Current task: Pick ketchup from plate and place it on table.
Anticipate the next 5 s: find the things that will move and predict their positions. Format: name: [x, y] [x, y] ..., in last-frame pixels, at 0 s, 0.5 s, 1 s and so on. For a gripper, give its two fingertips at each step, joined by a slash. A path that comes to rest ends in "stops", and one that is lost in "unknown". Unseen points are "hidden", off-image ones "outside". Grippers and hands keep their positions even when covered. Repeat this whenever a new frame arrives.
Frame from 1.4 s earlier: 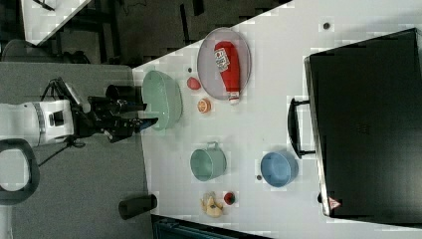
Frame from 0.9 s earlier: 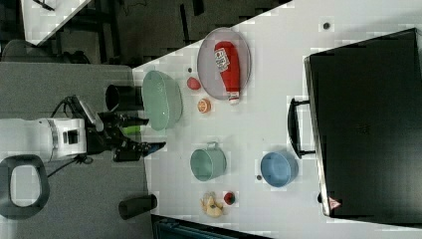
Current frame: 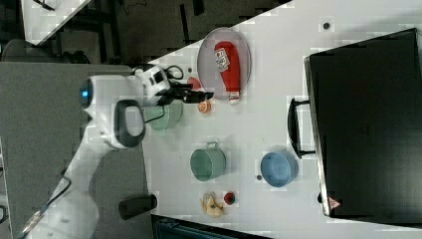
red ketchup bottle: [228, 69] [228, 69] [228, 69] [228, 69] [225, 74] [221, 80] [222, 91] [230, 111] [239, 130] [251, 140] [255, 145]
black two-finger robot gripper: [213, 94]/[200, 98] [226, 85]/[211, 89] [237, 76]/[221, 79] [233, 67]/[219, 72] [230, 70]/[217, 73] [227, 75]/[215, 78] [229, 86]/[217, 88] [238, 106]/[226, 107] [248, 127]/[234, 126] [257, 140]/[240, 137] [252, 137]/[234, 134]

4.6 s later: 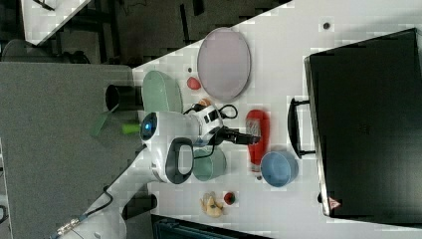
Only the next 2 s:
black two-finger robot gripper: [259, 139]/[241, 137] [243, 138]/[225, 132] [211, 141]/[194, 128] [179, 145]/[163, 124] [162, 147]/[146, 121]

